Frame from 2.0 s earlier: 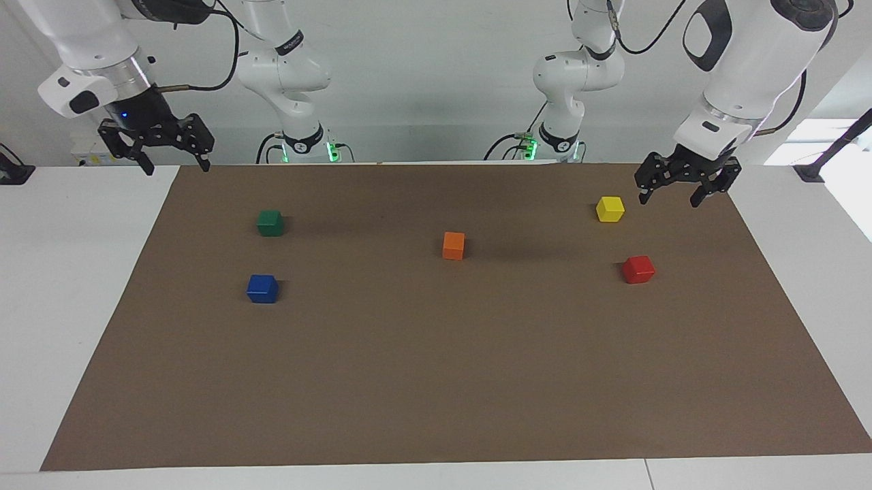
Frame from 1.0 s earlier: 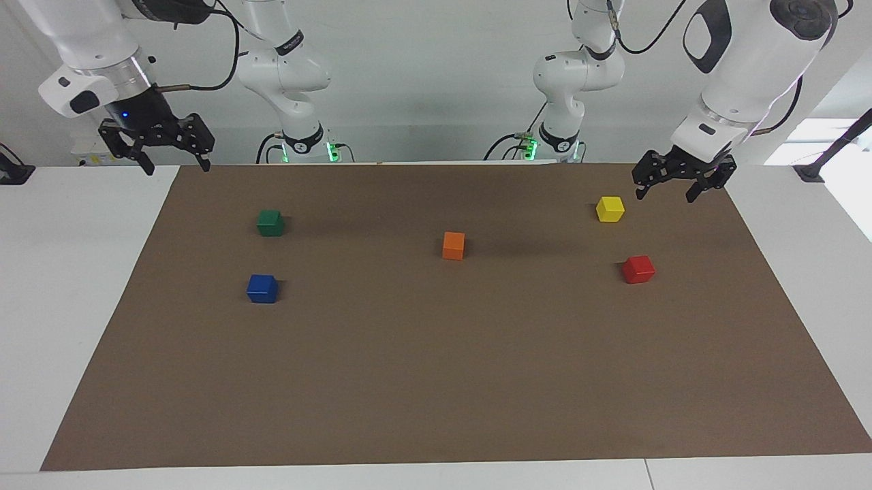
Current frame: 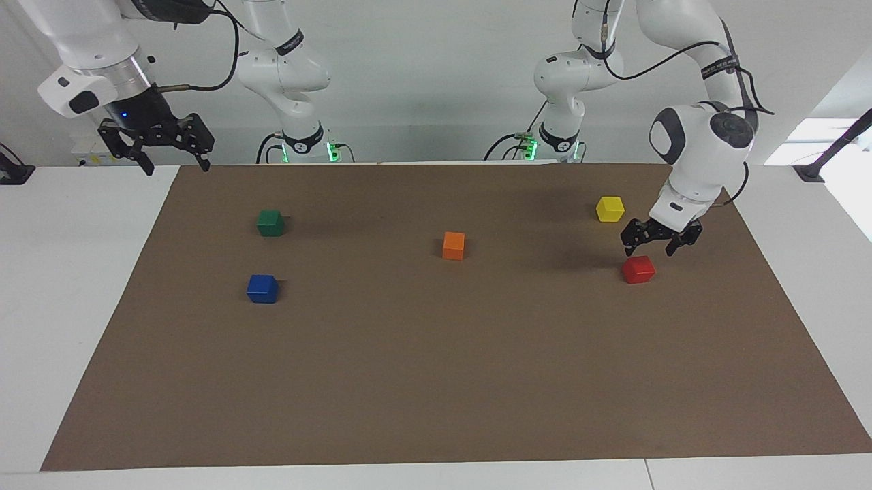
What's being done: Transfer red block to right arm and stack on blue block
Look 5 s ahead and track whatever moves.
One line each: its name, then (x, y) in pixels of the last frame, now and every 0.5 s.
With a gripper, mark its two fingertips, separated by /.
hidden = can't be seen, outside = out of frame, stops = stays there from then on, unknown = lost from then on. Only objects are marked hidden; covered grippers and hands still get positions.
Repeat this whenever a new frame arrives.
red block: (639, 270) (639, 270) (639, 269) (613, 215) (515, 169) (455, 153) (407, 146) (393, 147) (387, 152) stops
robot's left gripper: (629, 255)/(666, 254) (620, 265)/(654, 264) (628, 268)/(648, 268) (613, 217)/(631, 211) (505, 170)/(519, 159) (460, 169)/(463, 152) (397, 150)/(397, 134) (386, 152)/(385, 137) (385, 158)/(384, 143) stops
robot's right gripper: (153, 171)/(204, 167) (152, 171)/(204, 167) (159, 172)/(210, 168) (225, 193)/(264, 179) (267, 208)/(284, 181) (312, 199)/(308, 165) (359, 179)/(342, 146) (386, 169)/(362, 142) (399, 163)/(374, 134) (403, 161)/(380, 134) (403, 159)/(389, 141)

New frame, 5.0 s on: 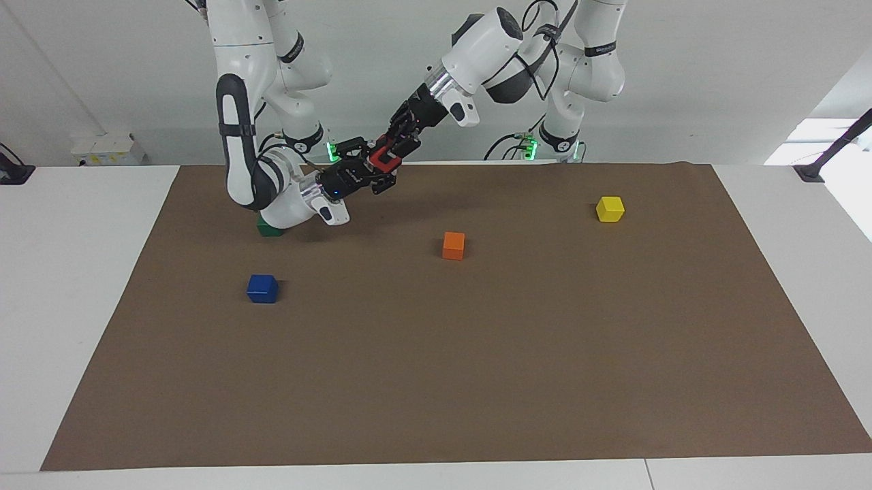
red block: (384, 158) (386, 160) (381, 166) (363, 186) (311, 202) (261, 231) (252, 254) (253, 270) (254, 278) stops
robot's left gripper: (379, 160)/(378, 145) (390, 162)/(386, 138) (456, 177)/(447, 149) (528, 207)/(524, 185) (565, 201)/(584, 185) (607, 193)/(643, 181) (620, 184)/(662, 179) (633, 196)/(675, 191) (630, 196)/(672, 191) stops
robot's right gripper: (403, 159)/(389, 141) (404, 164)/(390, 146) (404, 169)/(391, 150) (388, 194)/(384, 175) (322, 210)/(330, 191) (256, 244)/(276, 235) (248, 271)/(272, 269) (247, 283)/(270, 284) (249, 287)/(271, 288) stops

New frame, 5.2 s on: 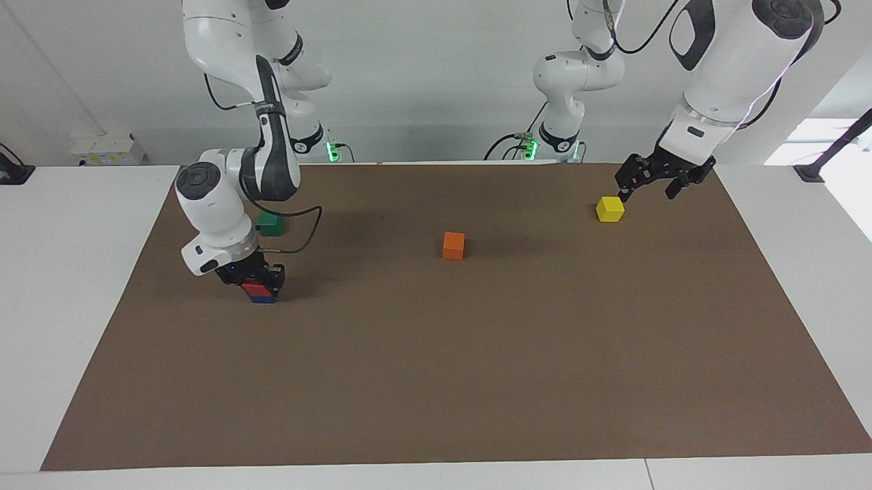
robot's right gripper: (251, 292)/(274, 294) (251, 292)/(274, 294) (249, 293)/(279, 296) (244, 289)/(281, 293) (240, 281)/(277, 285) (228, 267)/(268, 271) (194, 239)/(242, 237) (189, 212)/(238, 209) (173, 170)/(224, 169) (169, 161)/(221, 159) (165, 156)/(216, 155)

